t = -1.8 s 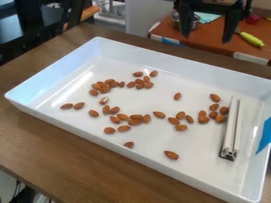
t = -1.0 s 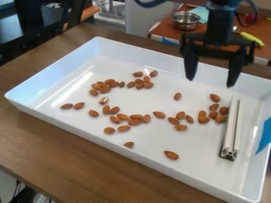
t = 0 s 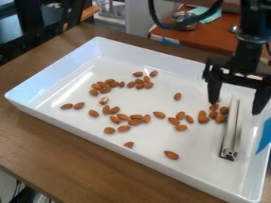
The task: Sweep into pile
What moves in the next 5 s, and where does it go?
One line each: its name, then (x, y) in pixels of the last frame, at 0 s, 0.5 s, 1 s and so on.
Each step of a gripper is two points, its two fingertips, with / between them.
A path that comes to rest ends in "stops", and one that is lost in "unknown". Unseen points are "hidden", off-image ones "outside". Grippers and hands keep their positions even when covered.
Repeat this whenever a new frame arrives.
silver aluminum bar: (232, 129) (232, 129) (230, 128) (221, 124) (196, 119) (160, 113) (137, 107) (82, 87) (74, 82) (104, 77) (155, 79)
brown almonds: (144, 105) (144, 105) (143, 105) (142, 105) (137, 104) (127, 102) (120, 99) (91, 91) (81, 94) (79, 96) (79, 96)
black robot gripper: (213, 104)/(255, 115) (211, 112)/(251, 123) (217, 121)/(244, 129) (212, 122)/(231, 128) (189, 117)/(207, 122) (154, 111)/(169, 116) (131, 104)/(146, 109) (76, 84)/(90, 91) (67, 77)/(81, 83) (96, 71)/(111, 76) (148, 74)/(165, 79)

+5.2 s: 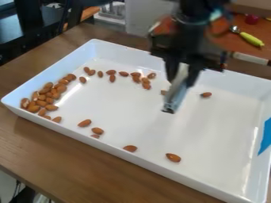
silver aluminum bar: (180, 86) (215, 100) (215, 108) (193, 100) (148, 87) (115, 82) (92, 84) (117, 83) (169, 78) (182, 104) (196, 131)
brown almonds: (79, 96) (79, 96) (79, 96) (78, 96) (75, 95) (70, 95) (65, 95) stops
black robot gripper: (171, 82)/(189, 87) (206, 98)/(225, 103) (206, 105)/(224, 111) (185, 99)/(202, 105) (142, 86)/(156, 90) (108, 82)/(123, 84) (84, 85)/(100, 86) (108, 82)/(125, 83) (159, 75)/(179, 75) (172, 100)/(192, 102) (185, 125)/(206, 130)

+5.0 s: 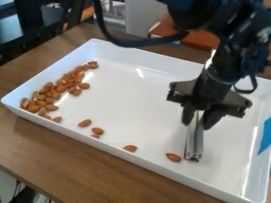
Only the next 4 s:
silver aluminum bar: (196, 131) (168, 133) (133, 127) (107, 118) (95, 103) (81, 90) (111, 83) (150, 96) (194, 122)
brown almonds: (66, 94) (65, 94) (64, 93) (62, 92) (61, 91) stops
black robot gripper: (185, 125)/(206, 130) (159, 127)/(178, 133) (124, 121)/(142, 126) (101, 113)/(117, 119) (90, 97)/(104, 105) (78, 86)/(90, 94) (106, 79)/(121, 87) (143, 90)/(161, 98) (185, 112)/(207, 121)

